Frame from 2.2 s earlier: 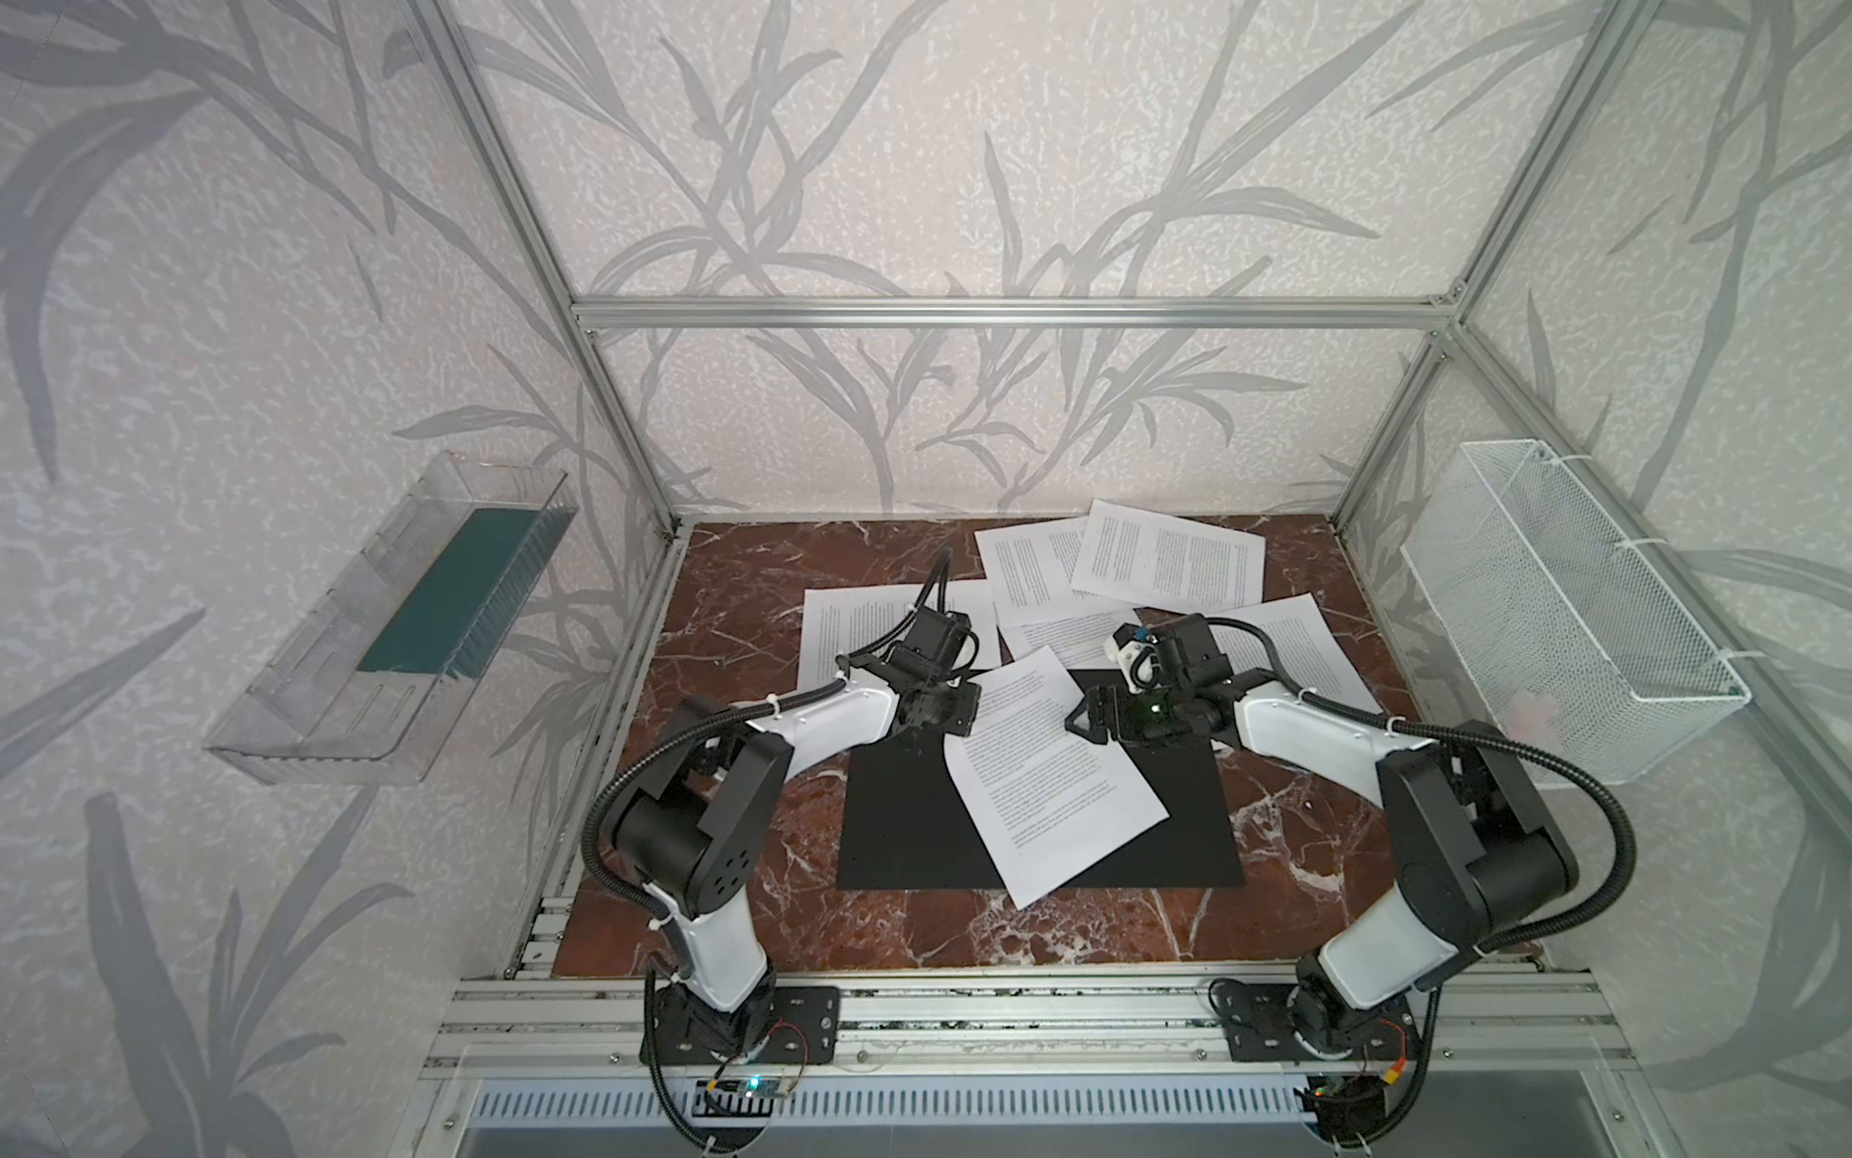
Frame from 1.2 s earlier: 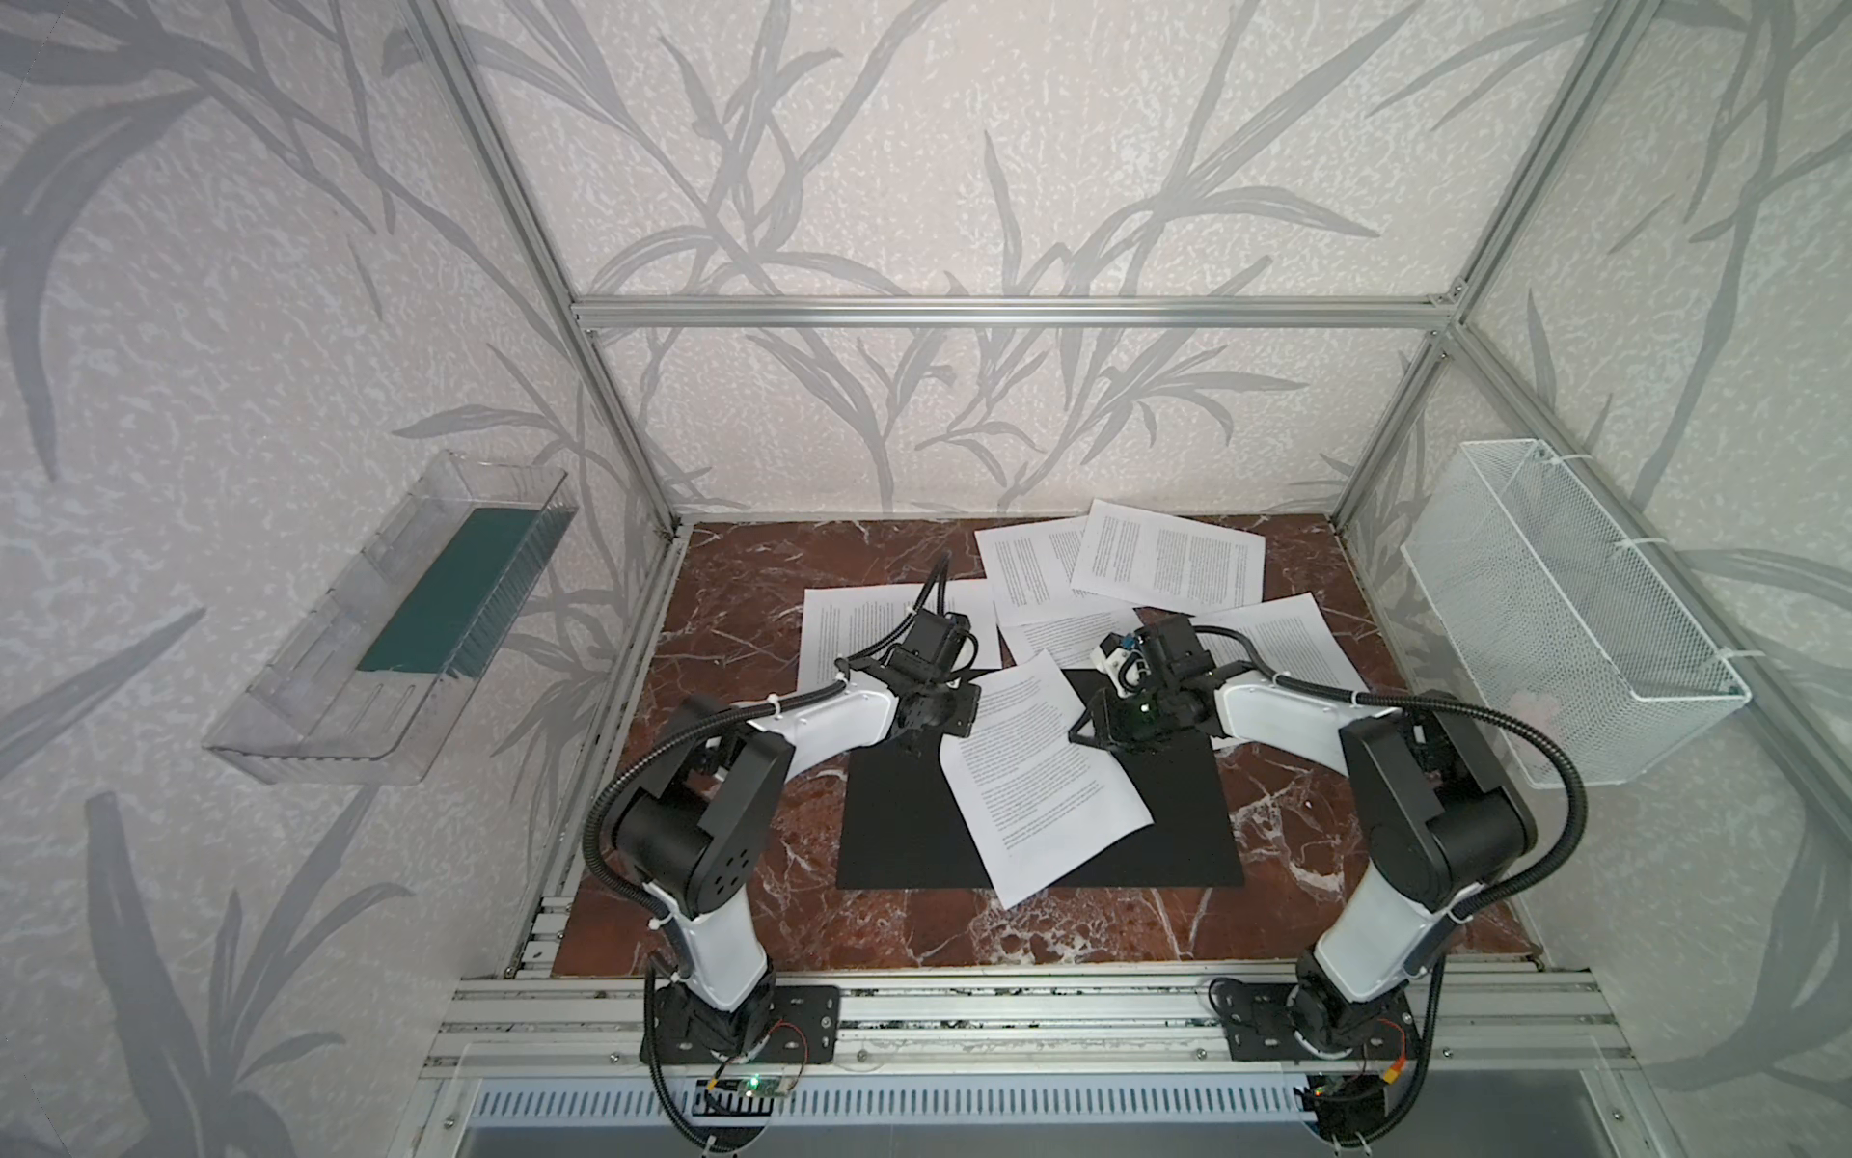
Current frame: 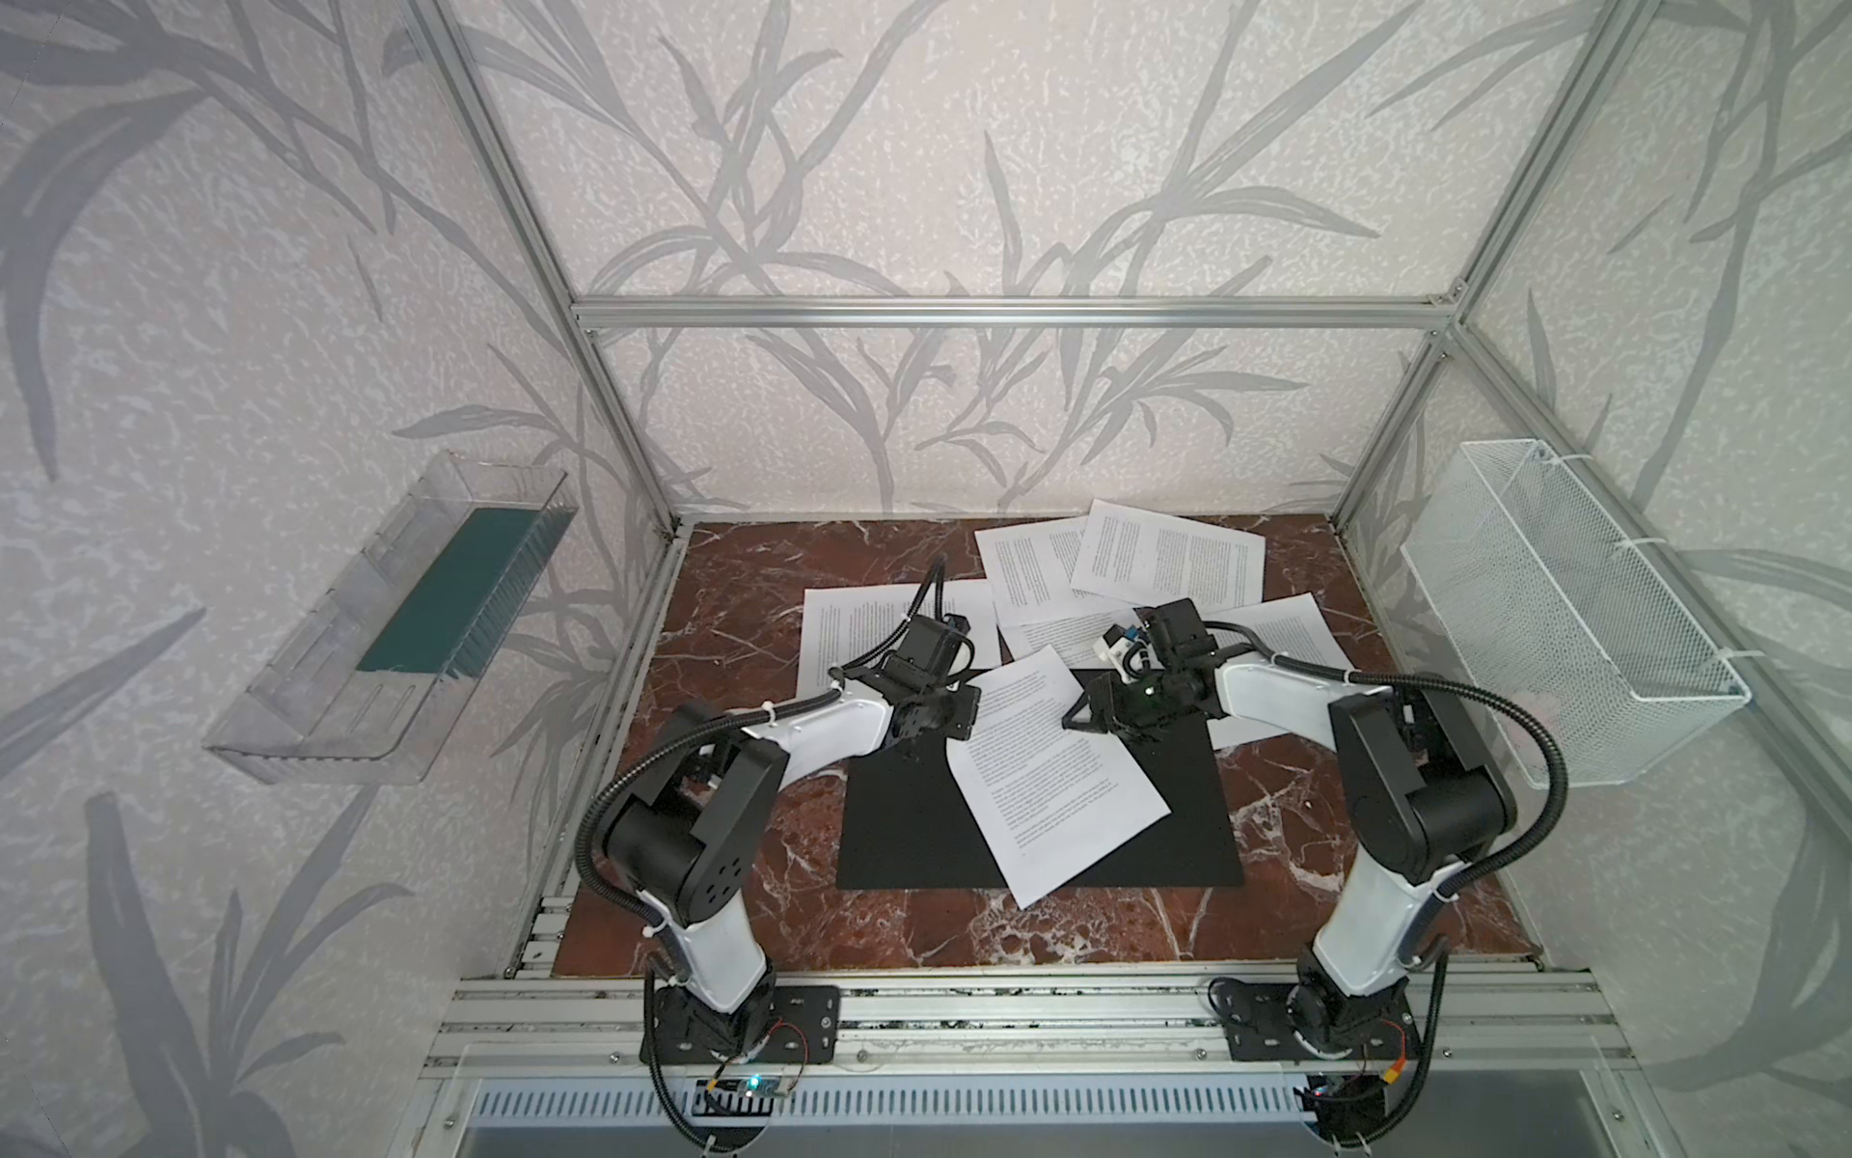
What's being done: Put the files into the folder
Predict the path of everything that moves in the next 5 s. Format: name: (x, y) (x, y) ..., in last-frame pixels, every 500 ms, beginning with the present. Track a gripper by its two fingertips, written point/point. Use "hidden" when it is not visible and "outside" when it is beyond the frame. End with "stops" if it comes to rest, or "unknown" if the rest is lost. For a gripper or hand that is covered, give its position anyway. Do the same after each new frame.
printed white paper sheet: (1047, 773) (1045, 773) (1082, 744) (1140, 776) (1148, 777) (1139, 774) (1131, 771) stops
robot's left gripper: (963, 707)/(964, 707) (965, 703)/(967, 703) (922, 670)/(988, 683) (937, 708)/(998, 724) (921, 750)/(985, 778) stops
robot's right gripper: (1062, 723)/(1084, 731) (1074, 728)/(1078, 729) (1114, 704)/(1117, 705) (1185, 745)/(1188, 746) (1189, 745)/(1192, 745) (1175, 739)/(1177, 740) (1169, 737)/(1172, 738) (1169, 734)/(1171, 734) (1163, 729)/(1165, 730) stops

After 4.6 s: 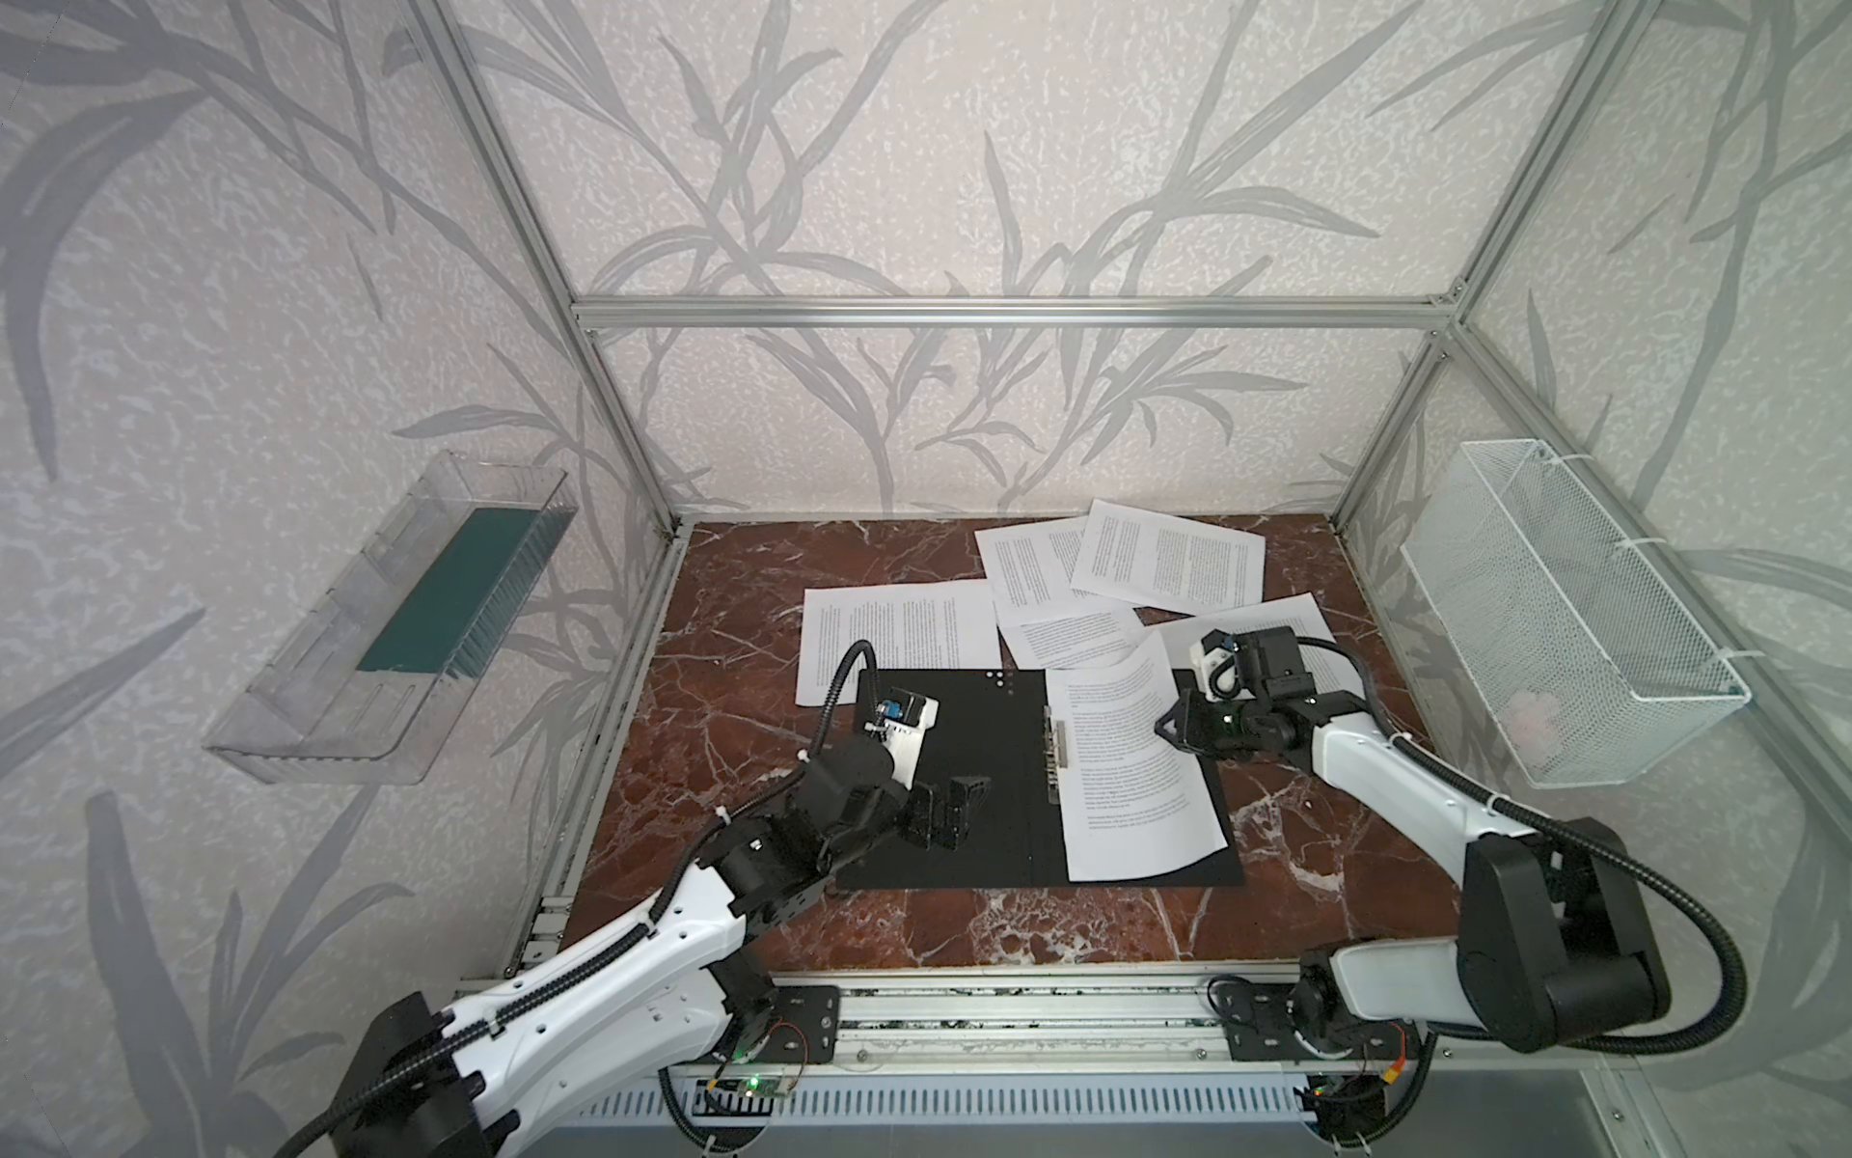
robot's left gripper: (921, 756)/(987, 784) (921, 756)/(987, 784) (922, 757)/(988, 784) (922, 757)/(987, 784) (918, 755)/(985, 781) (876, 724)/(942, 709) (772, 699)/(825, 658) (785, 707)/(826, 669) (800, 694)/(833, 658) (815, 670)/(834, 646) (821, 667)/(822, 666)
robot's right gripper: (1155, 727)/(1168, 731) (1153, 730)/(1169, 735) (1153, 736)/(1169, 741) (1140, 731)/(1186, 746) (1169, 717)/(1239, 735) (1083, 713)/(1145, 702) (1069, 737)/(1126, 722) (1064, 732)/(1119, 715) stops

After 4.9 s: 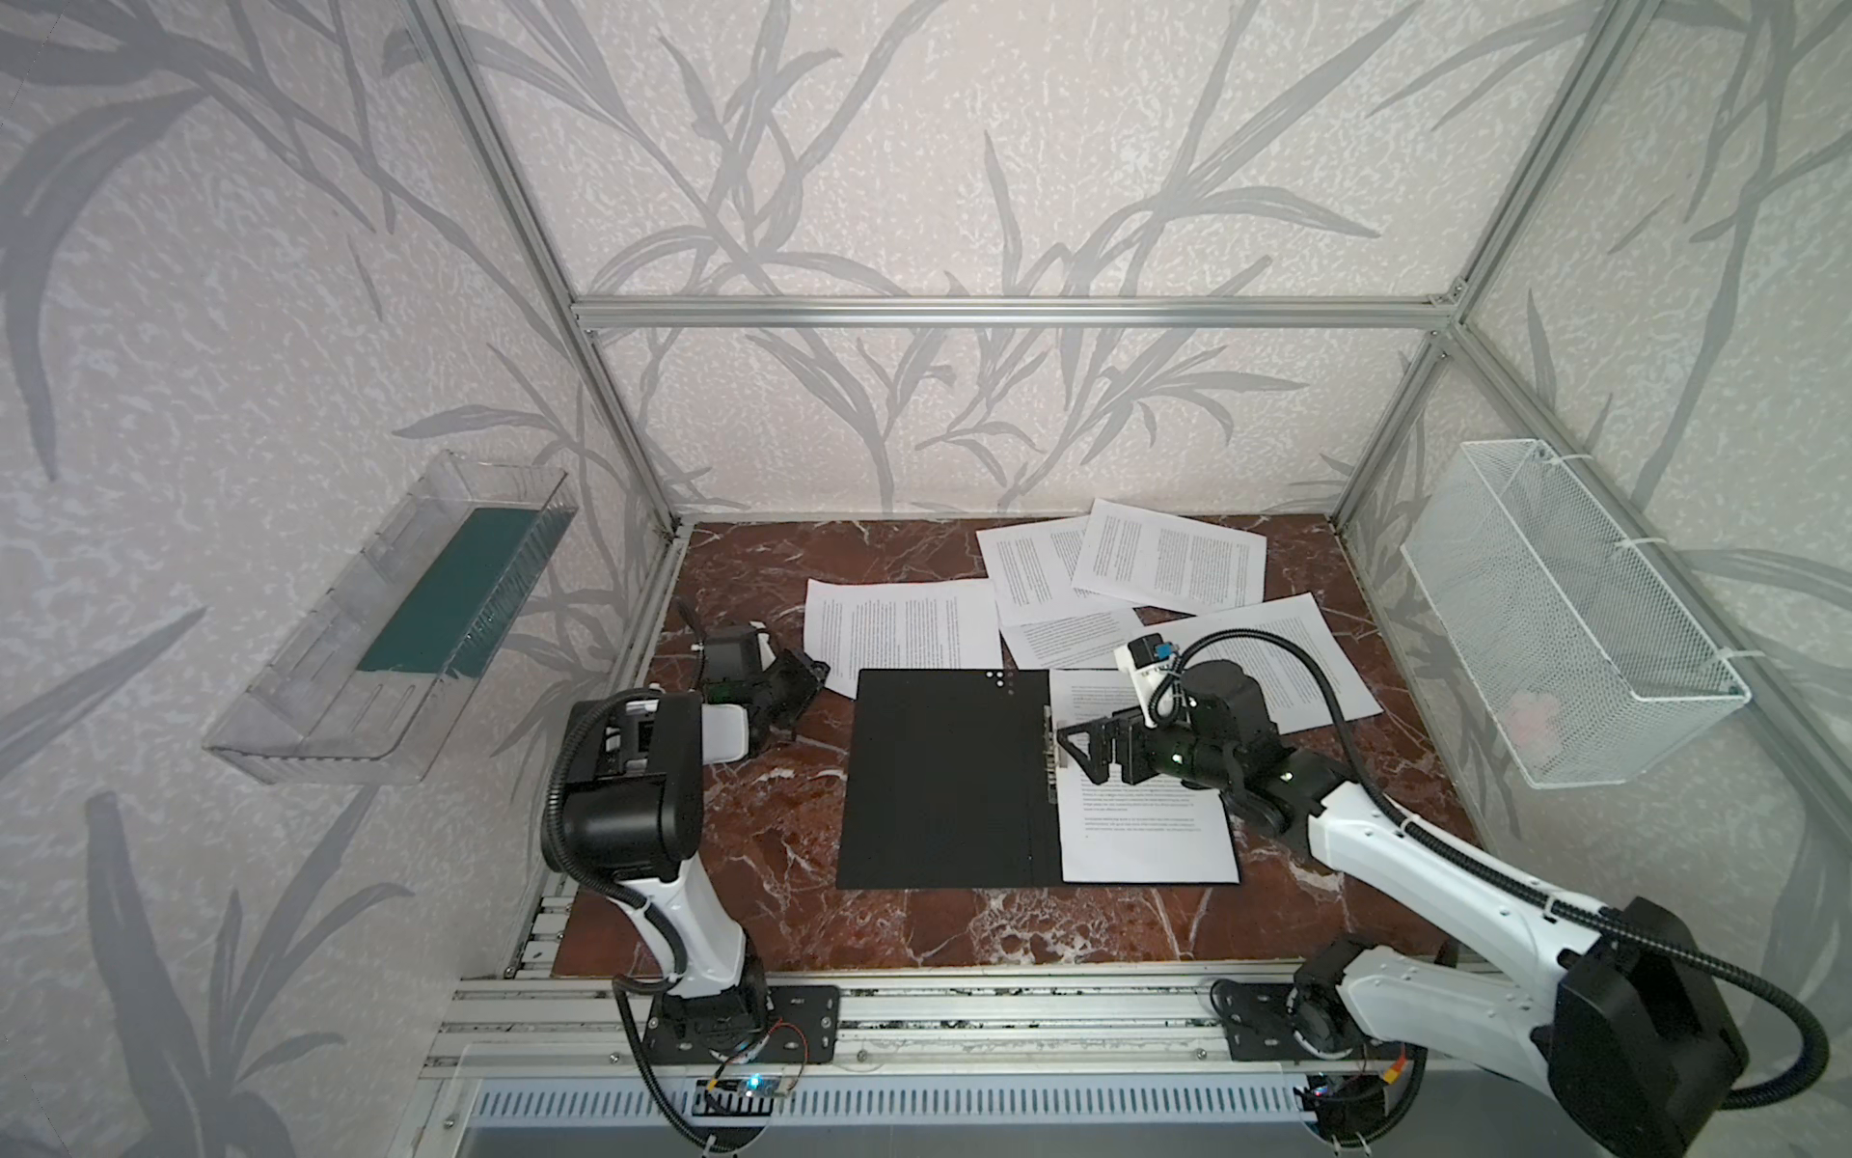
printed white paper sheet: (900, 637) (903, 623) (917, 605) (1134, 715) (1108, 669) (1076, 711) (1052, 746) (1049, 761) stops
robot's left gripper: (822, 668)/(825, 665) (790, 604)/(791, 603) (942, 569)/(944, 569) (1144, 681)/(1146, 683) (1022, 661)/(1025, 661) (960, 701)/(962, 701) (950, 696)/(952, 697) (944, 724)/(946, 725) stops
robot's right gripper: (1058, 736)/(1111, 719) (1059, 735)/(1112, 718) (1104, 718)/(1161, 721) (1173, 705)/(1232, 731) (1183, 700)/(1242, 725) (1171, 709)/(1228, 731) (1132, 701)/(1186, 717) (1101, 701)/(1158, 711) (1079, 700)/(1132, 706) (1062, 714)/(1097, 719) (1065, 710)/(1081, 712)

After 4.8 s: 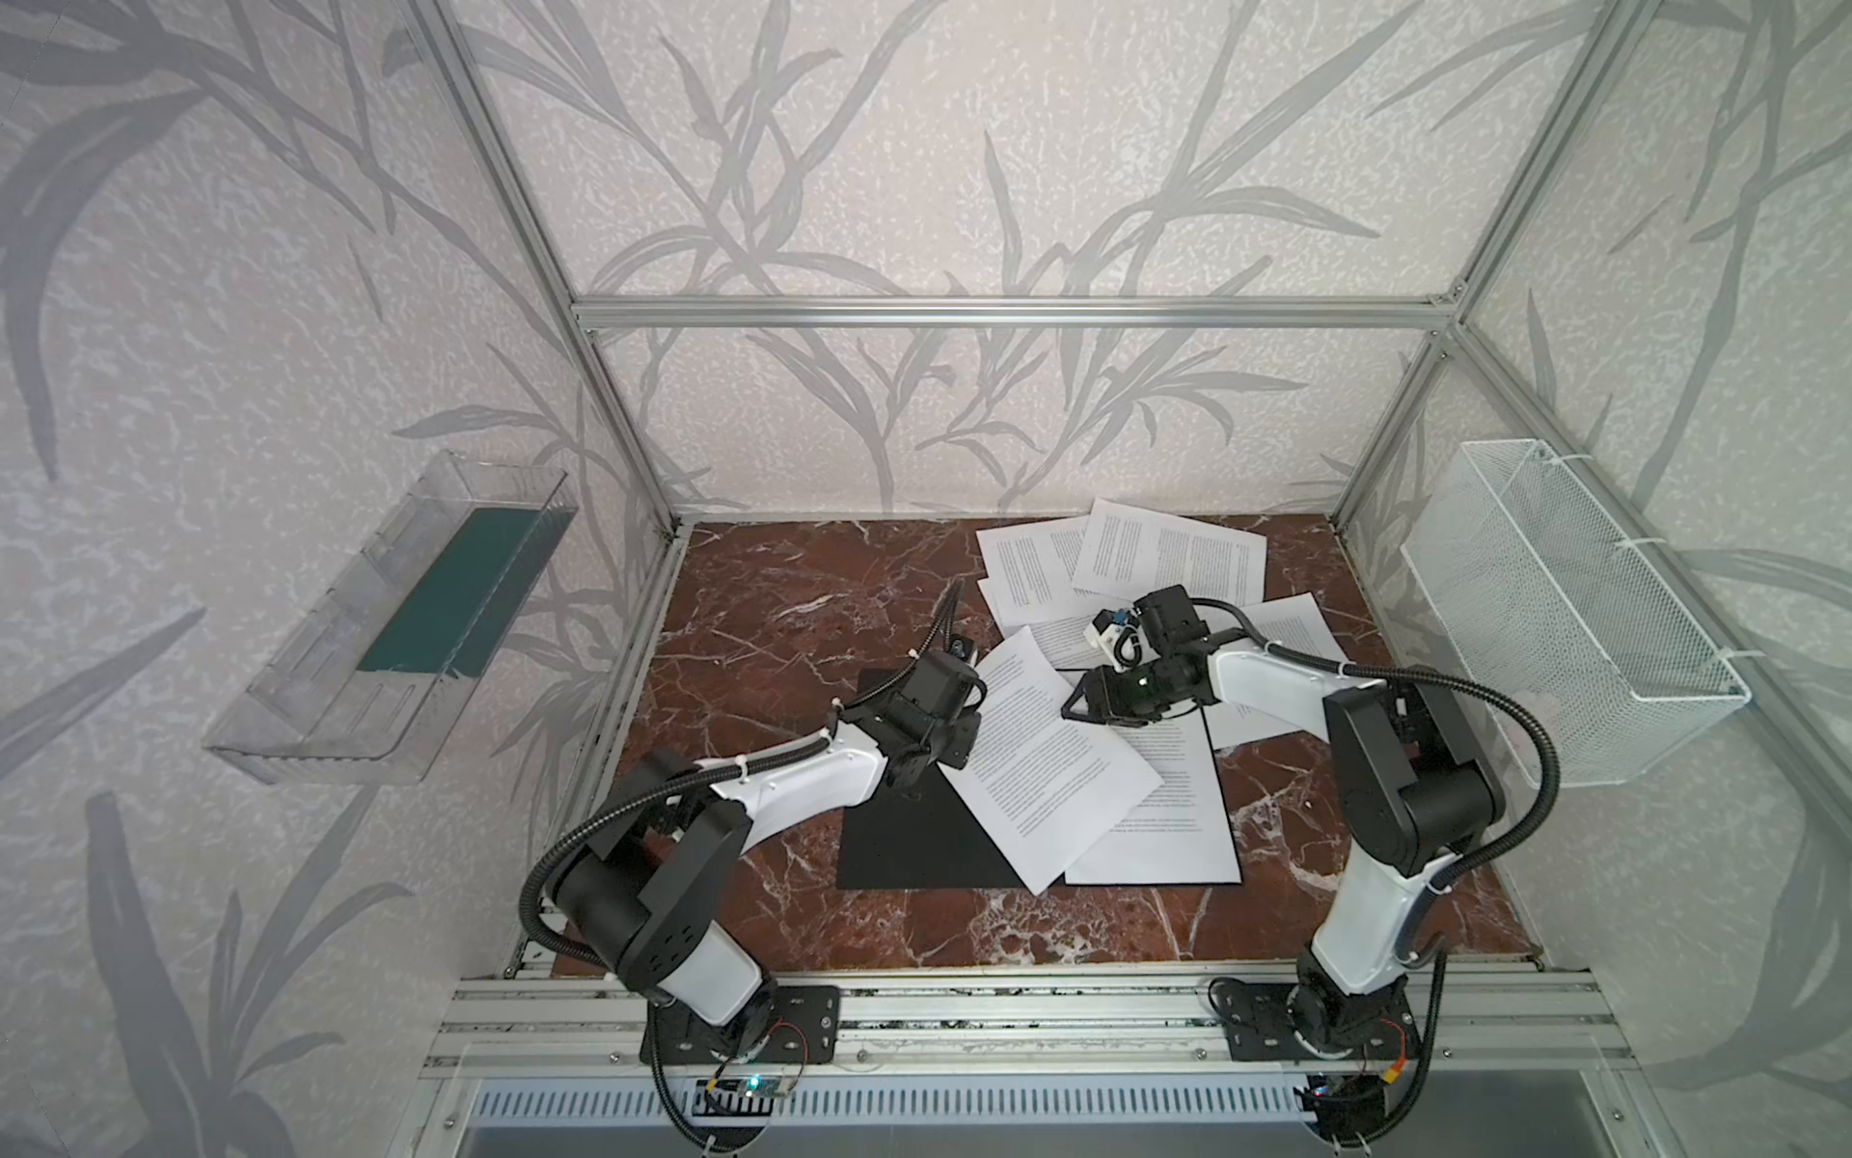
printed white paper sheet: (1045, 761) (1042, 762) (1053, 764) (1114, 772) (1160, 778) (1146, 776) stops
robot's left gripper: (951, 715)/(952, 716) (950, 715)/(952, 716) (932, 704)/(963, 714) (920, 680)/(995, 704) (950, 696)/(1020, 726) (958, 708)/(1027, 738) stops
robot's right gripper: (1062, 712)/(1086, 715) (1068, 713)/(1078, 714) (1080, 709)/(1082, 710) (1176, 705)/(1179, 706) (1206, 735)/(1209, 736) (1190, 738)/(1192, 739) stops

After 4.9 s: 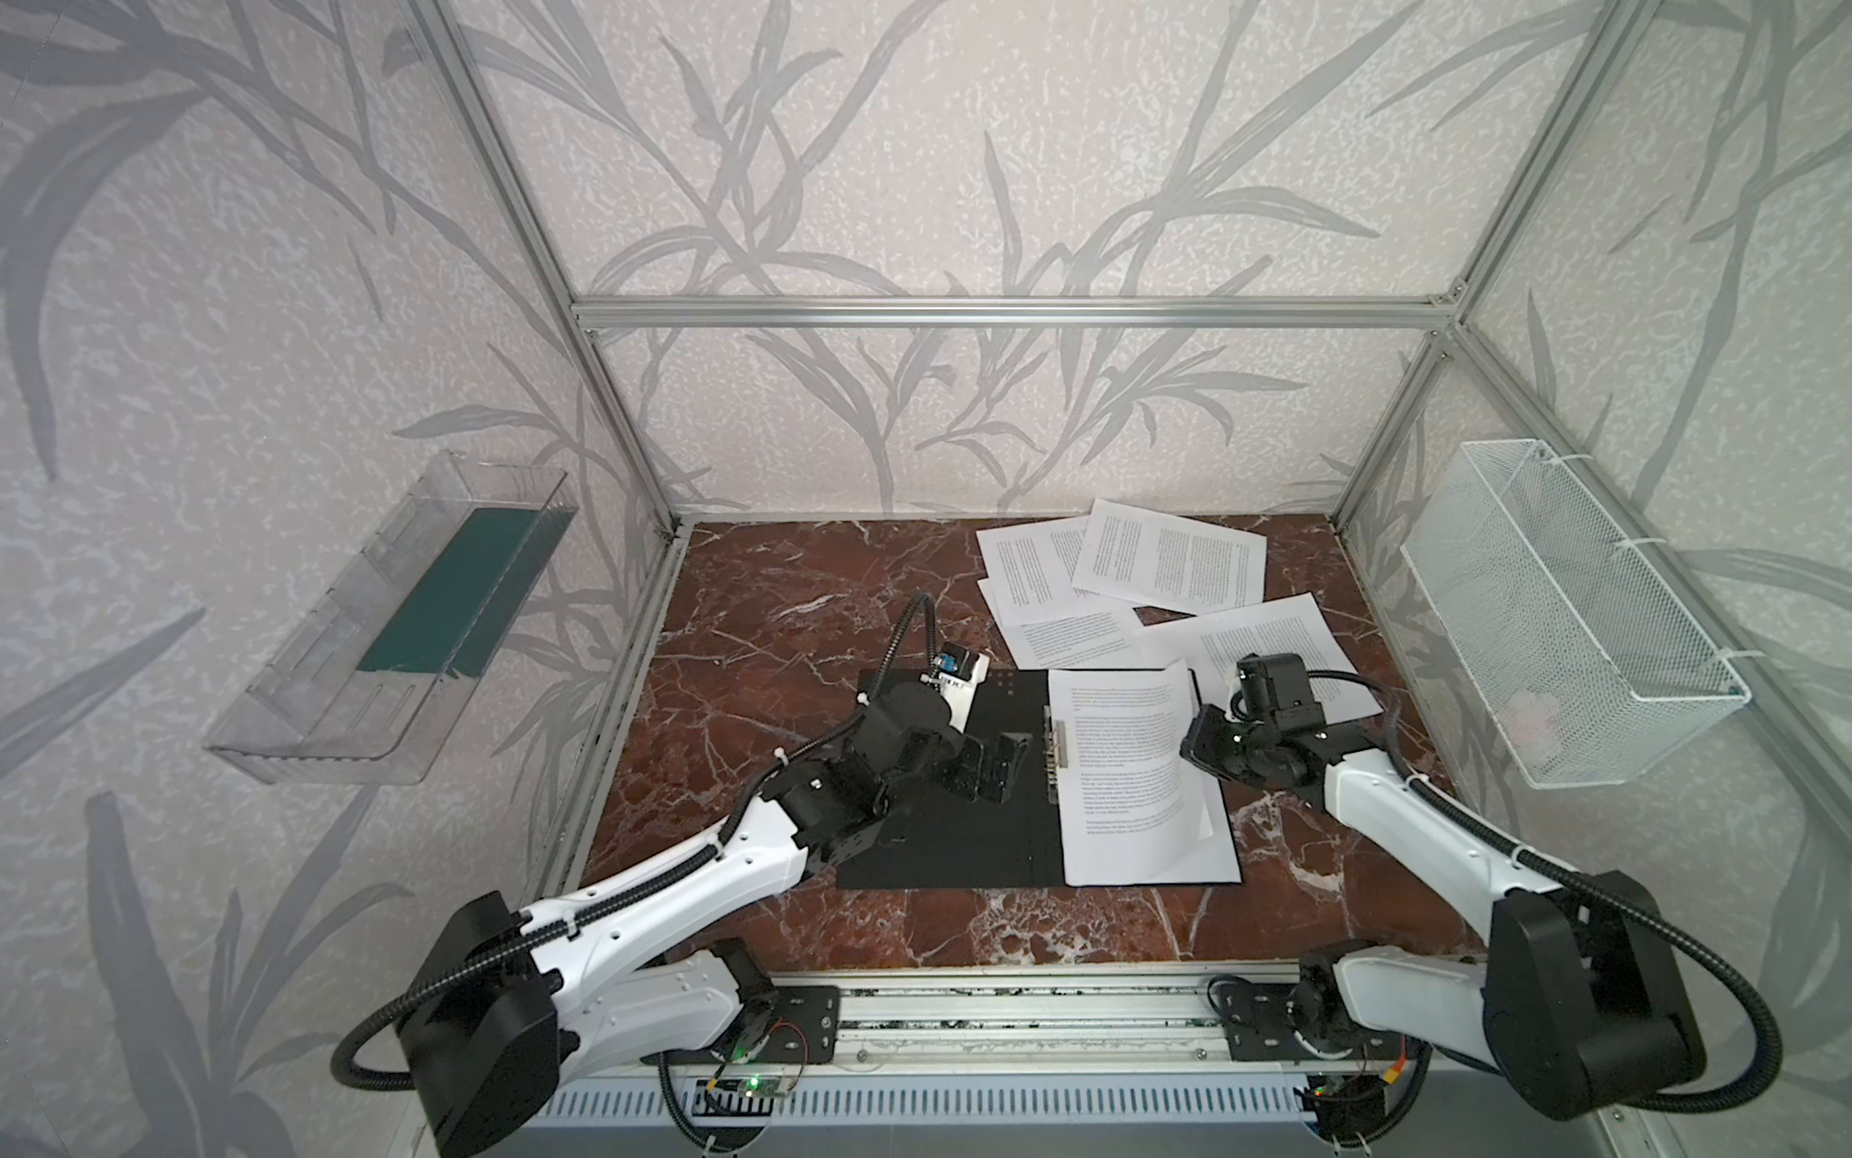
printed white paper sheet: (1140, 776) (1140, 776) (1140, 776) (1140, 776) (1140, 776) (1140, 776) (1140, 776) (1136, 775) (1116, 770) (1097, 764) (1074, 770)
open black folder: (1039, 776) (1039, 776) (1039, 776) (1039, 776) (1039, 776) (1039, 776) (1039, 776) (1034, 775) (1012, 773) (990, 770) (969, 772)
robot's left gripper: (960, 710)/(1029, 739) (960, 710)/(1029, 739) (961, 710)/(1029, 739) (958, 709)/(1027, 737) (907, 726)/(979, 747) (878, 755)/(949, 785) stops
robot's right gripper: (1182, 743)/(1184, 745) (1180, 745)/(1187, 749) (1171, 739)/(1205, 758) (1131, 726)/(1190, 732) (1056, 743)/(1096, 739) (1054, 751)/(1078, 748) (1057, 752)/(1073, 751) (1054, 755)/(1069, 754) (1052, 756)/(1061, 756) (1012, 742)/(1021, 743) (956, 749)/(965, 750)

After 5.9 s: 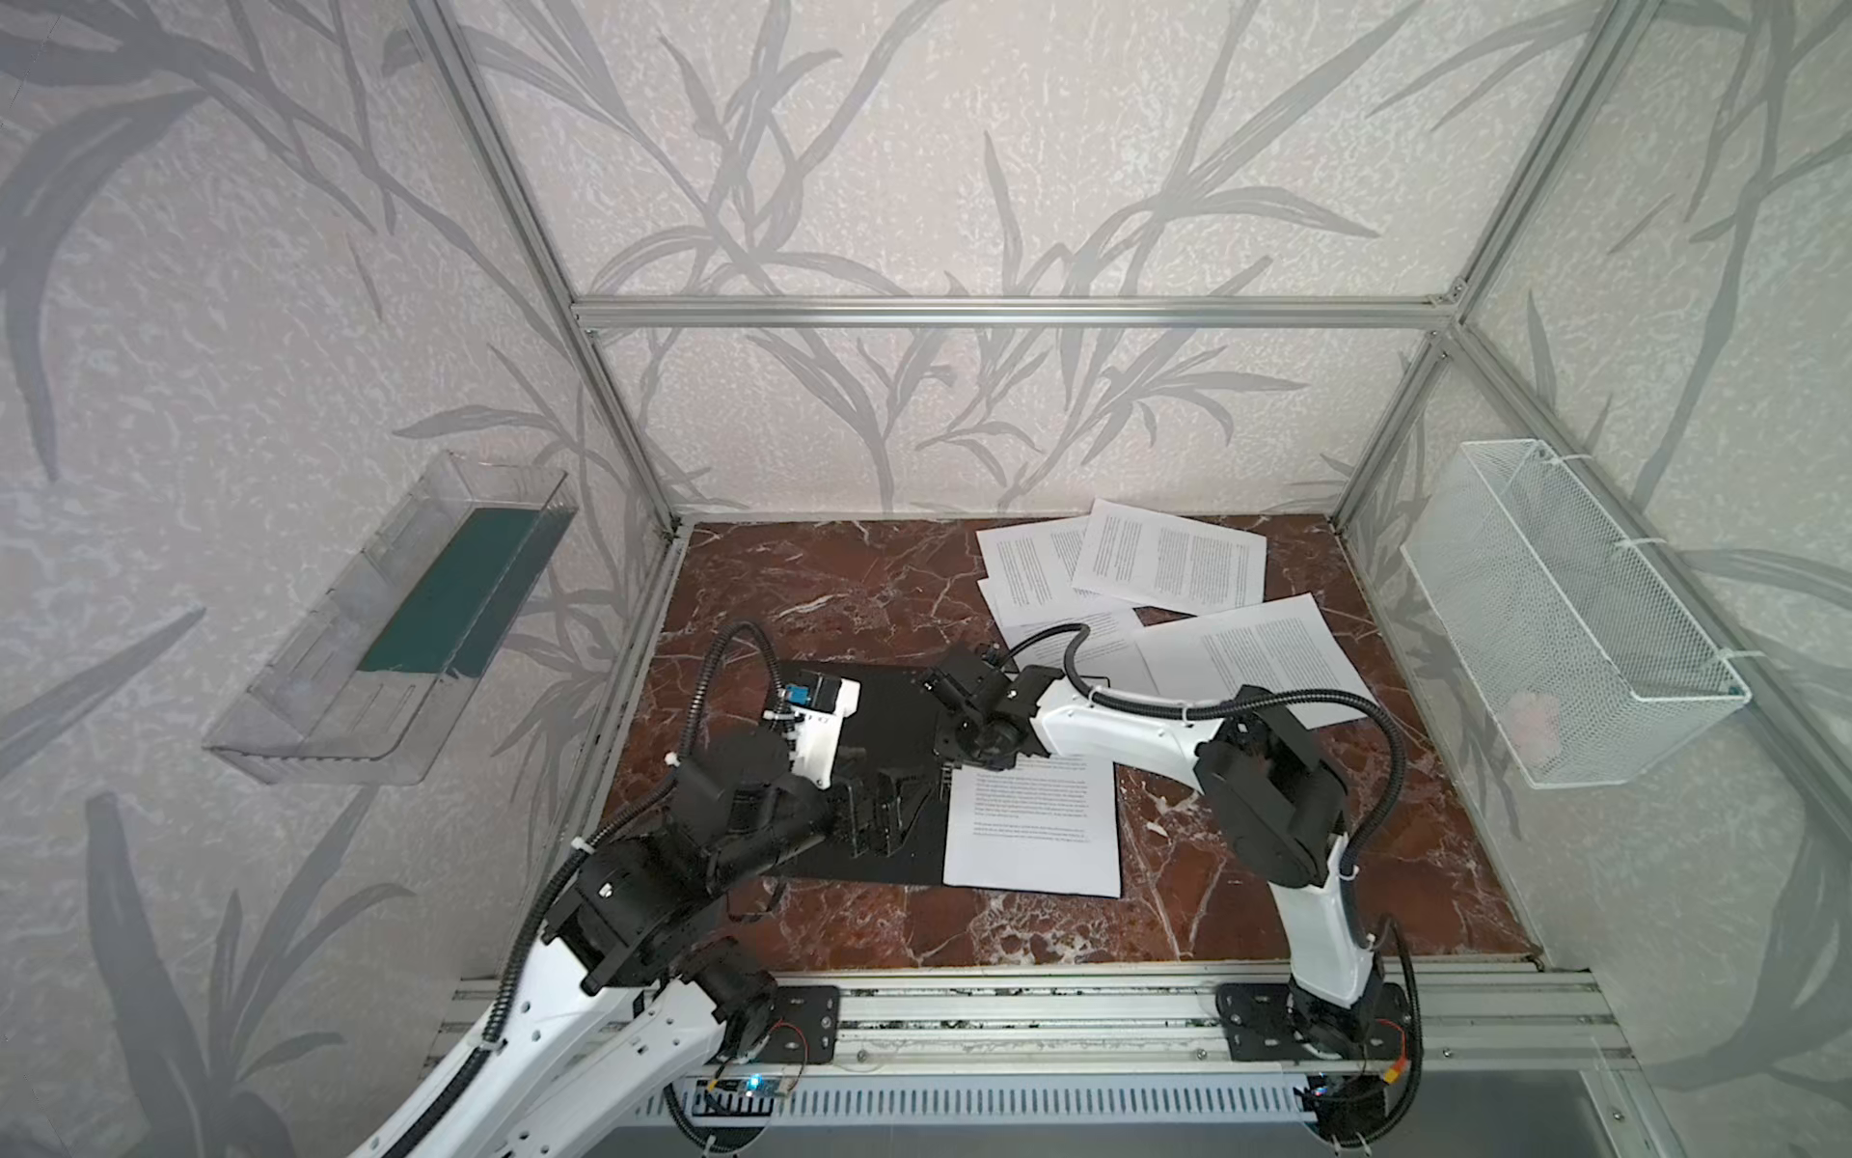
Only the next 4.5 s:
printed white paper sheet: (1259, 675) (1259, 675) (1258, 676) (1252, 690) (1249, 716) (1243, 721) (1237, 726) (1238, 756) stops
robot's left gripper: (869, 754)/(936, 775) (888, 751)/(952, 769) (951, 761)/(1010, 774) (952, 760)/(1011, 773) (996, 738)/(1056, 750) (1046, 739)/(1106, 750) (1055, 731)/(1116, 743) (1082, 750)/(1144, 763) (1165, 765)/(1228, 781) (1165, 787)/(1226, 803)
robot's right gripper: (939, 739)/(971, 746) (1081, 680)/(1149, 696) (1126, 685)/(1192, 703) (1135, 730)/(1198, 755) (1203, 755)/(1260, 797) (1170, 683)/(1227, 720) (1151, 682)/(1203, 715) (1182, 717)/(1232, 755) (1269, 690)/(1319, 742) (1295, 706)/(1346, 763)

